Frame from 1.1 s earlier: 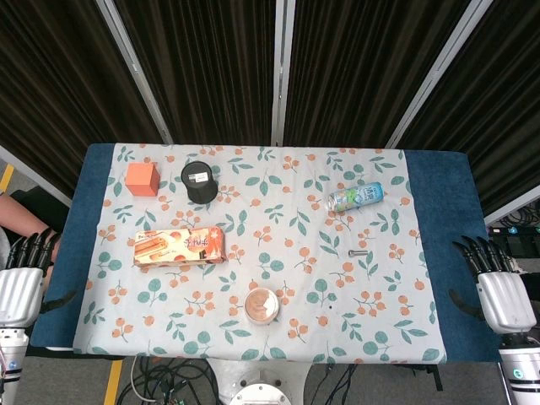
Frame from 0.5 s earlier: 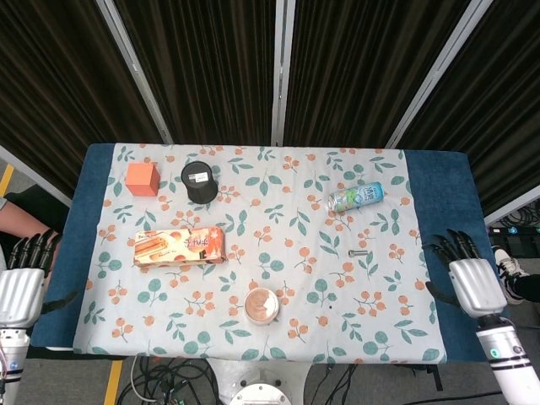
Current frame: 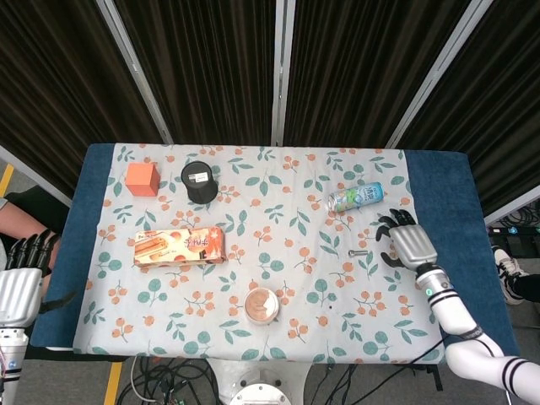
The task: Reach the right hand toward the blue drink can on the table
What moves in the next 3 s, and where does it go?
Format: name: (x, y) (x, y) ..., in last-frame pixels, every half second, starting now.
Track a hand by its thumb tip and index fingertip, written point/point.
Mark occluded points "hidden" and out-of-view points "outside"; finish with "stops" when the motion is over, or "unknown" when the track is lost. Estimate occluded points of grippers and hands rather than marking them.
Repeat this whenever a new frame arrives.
right robot hand: (381, 253)/(377, 240) (368, 255)/(365, 246) (365, 254)/(362, 248) (366, 252)/(362, 246) (360, 246)/(354, 237) (348, 244)/(343, 237) (347, 246)/(342, 240)

